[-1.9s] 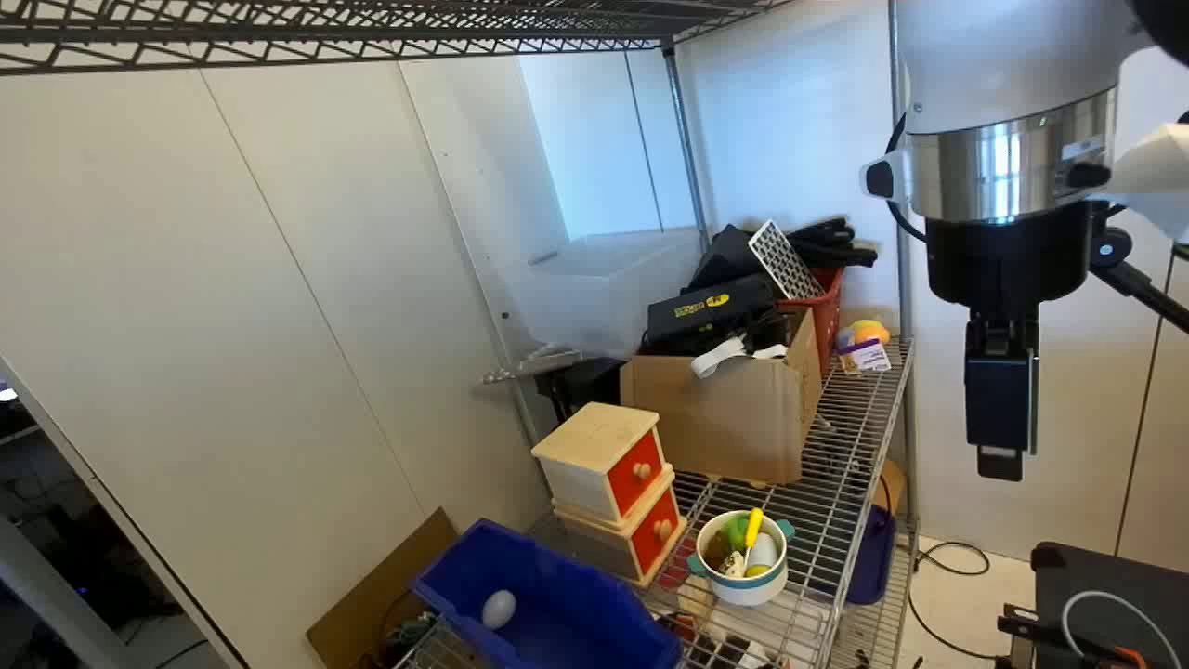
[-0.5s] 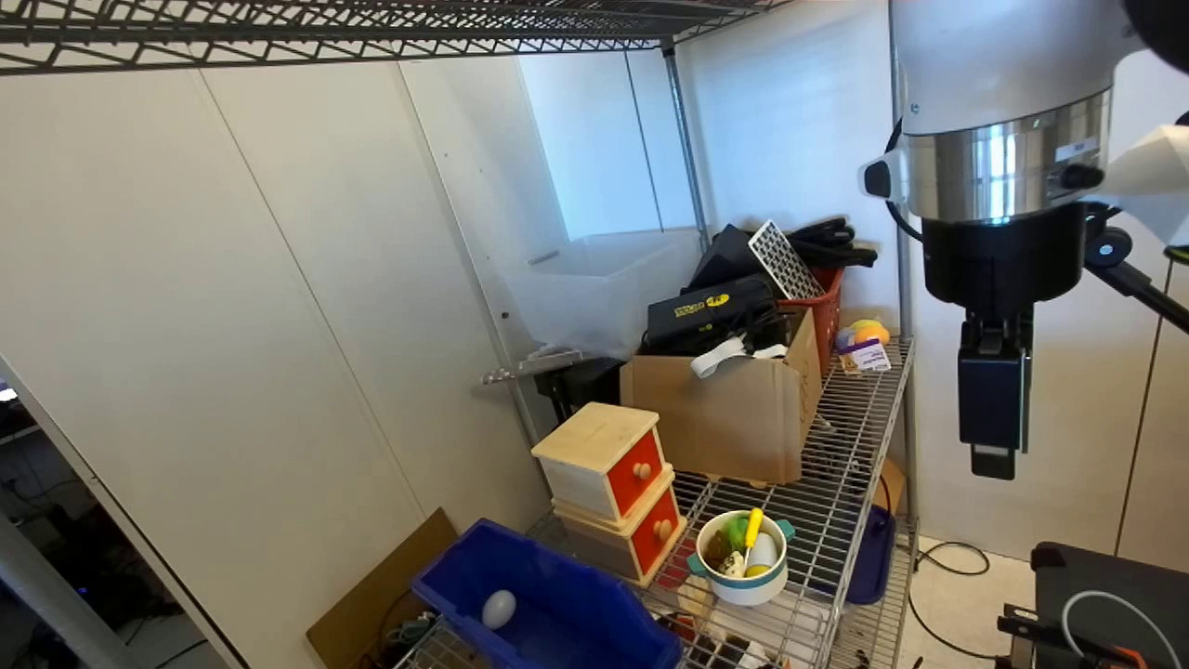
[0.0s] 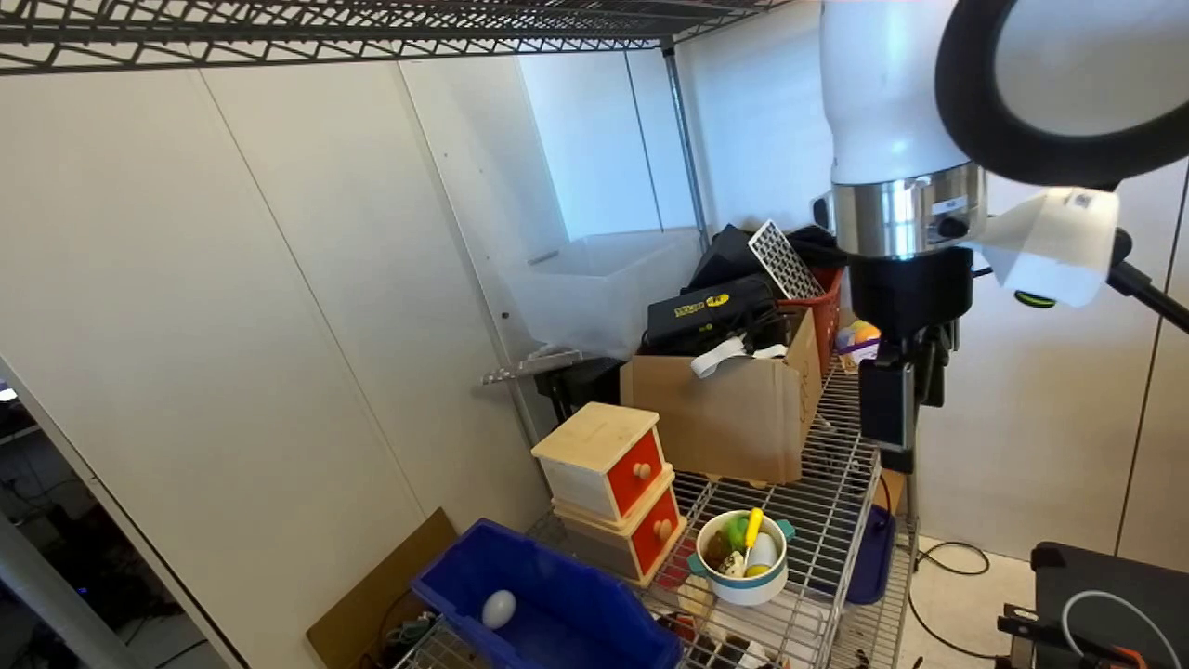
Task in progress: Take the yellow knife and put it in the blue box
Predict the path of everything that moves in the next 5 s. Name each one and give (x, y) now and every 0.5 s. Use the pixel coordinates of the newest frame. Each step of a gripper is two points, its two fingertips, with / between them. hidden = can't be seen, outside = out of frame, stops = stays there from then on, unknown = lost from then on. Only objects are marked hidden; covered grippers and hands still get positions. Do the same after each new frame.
gripper: (930, 401)/(901, 461) (858, 409)/(822, 459) (832, 420)/(795, 468) (832, 422)/(796, 469) (850, 443)/(810, 493) (826, 472)/(780, 515) (822, 487)/(777, 529) (826, 485)/(782, 528) (836, 470)/(803, 521) (824, 457)/(796, 510) (824, 478)/(789, 527)

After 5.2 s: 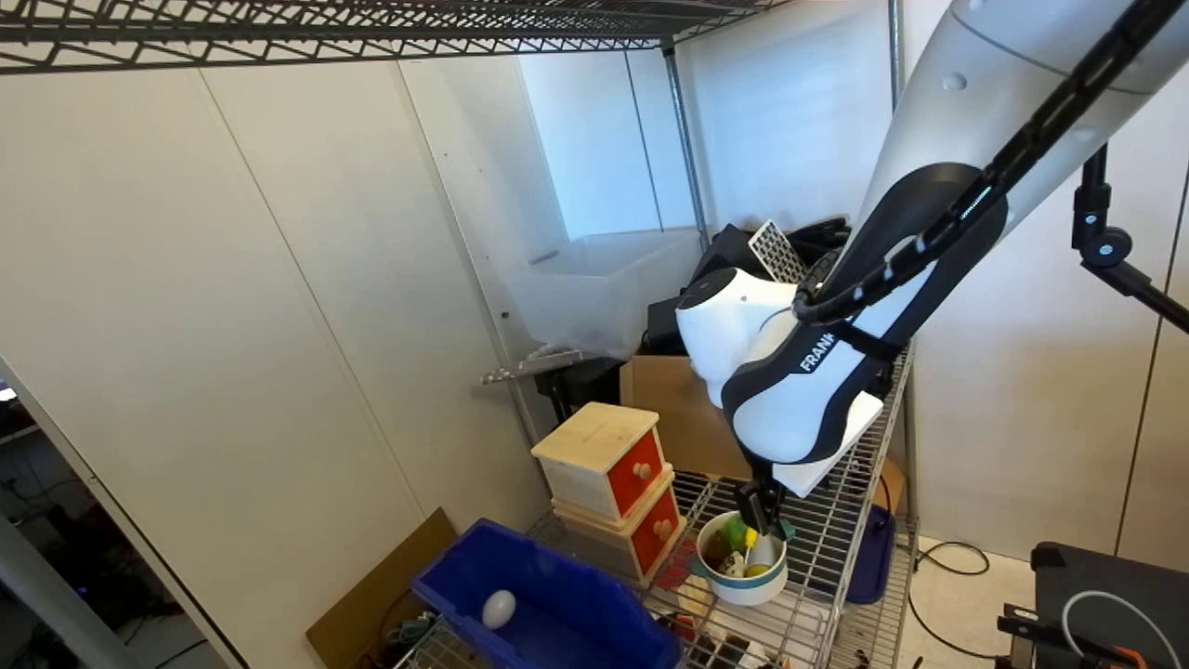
gripper: (823, 484)/(783, 530) (807, 505)/(767, 547) (800, 501)/(770, 546) (791, 495)/(762, 541) (791, 495)/(762, 541) (791, 495)/(762, 541) (791, 495)/(762, 541) (790, 490)/(762, 537) (769, 488)/(741, 533) (766, 509)/(733, 551) (764, 512)/(730, 553)

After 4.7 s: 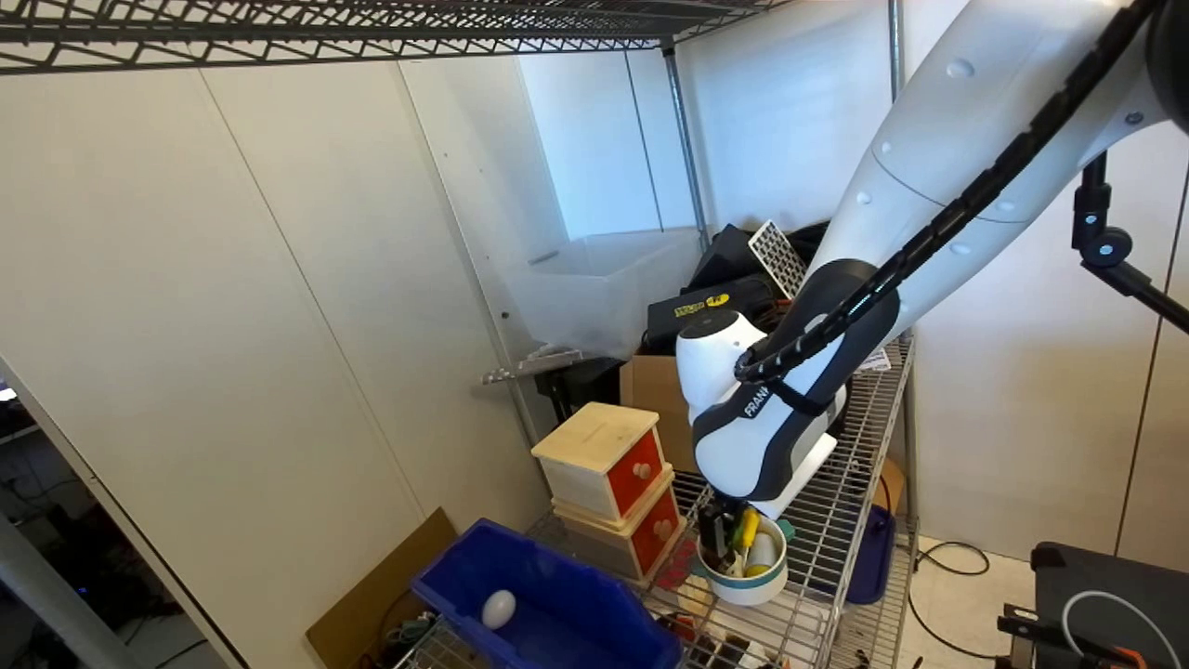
gripper: (765, 513)/(732, 554) (763, 513)/(726, 552) (753, 514)/(709, 547) (766, 520)/(719, 549) (783, 514)/(734, 539) (782, 519)/(735, 541) (783, 518)/(731, 542) (770, 516)/(718, 538) (759, 513)/(708, 536) (761, 528)/(720, 547) (748, 539)/(735, 544)

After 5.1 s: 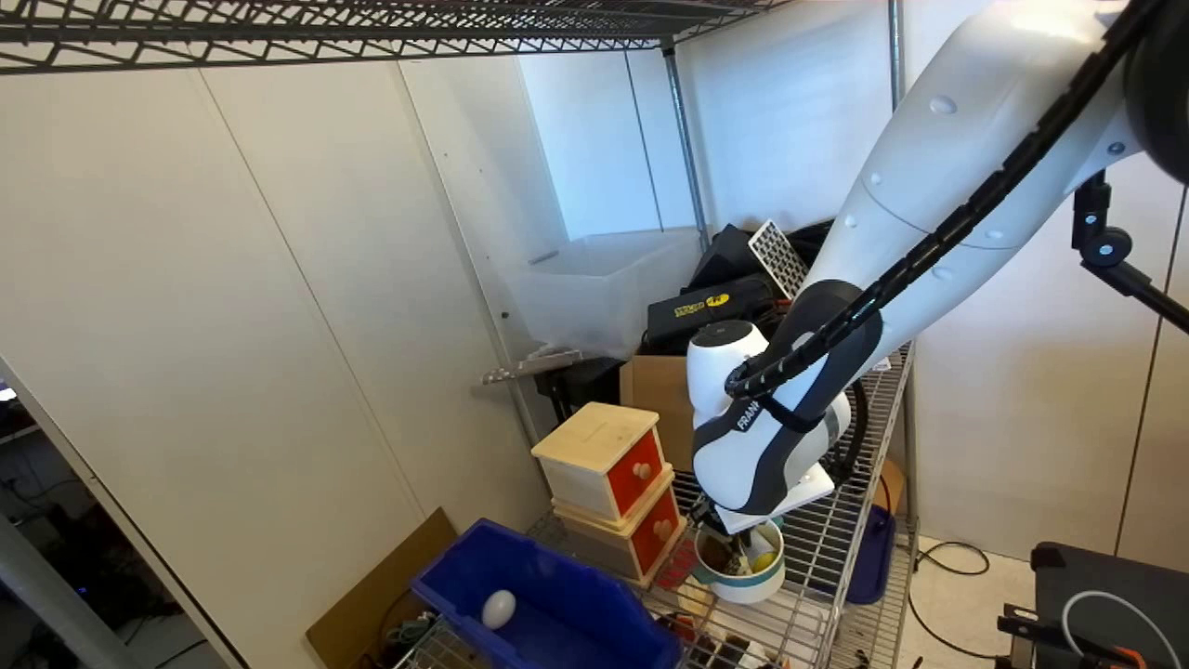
yellow-handled toy knife: (739, 548) (737, 547) (726, 537) (715, 525) (710, 515) (701, 537) (693, 570) (678, 590) (660, 580) (636, 579) (622, 604)
gripper: (746, 539)/(737, 544) (745, 539)/(736, 542) (729, 524)/(721, 528) (719, 508)/(711, 512) (710, 494)/(701, 498) (701, 508)/(692, 514) (690, 540)/(681, 548) (672, 562)/(664, 571) (657, 551)/(649, 559) (635, 544)/(626, 552) (620, 577)/(611, 585)

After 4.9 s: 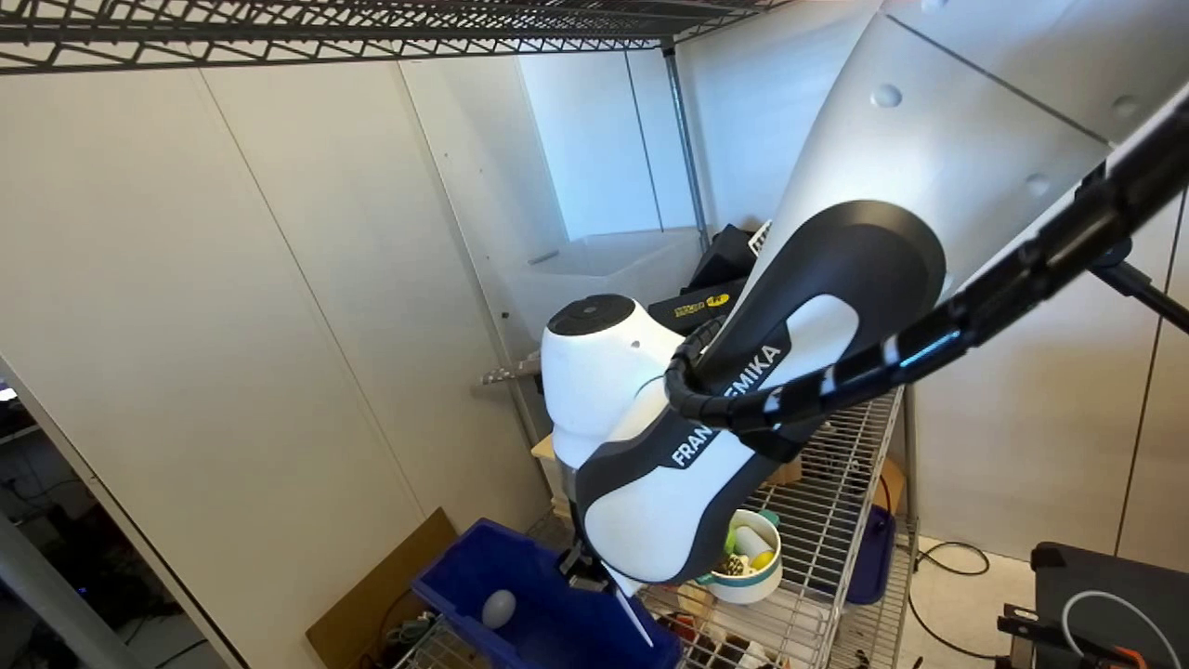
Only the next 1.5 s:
gripper: (621, 575)/(612, 583) (626, 566)/(594, 595) (638, 548)/(584, 598) (696, 532)/(648, 587)

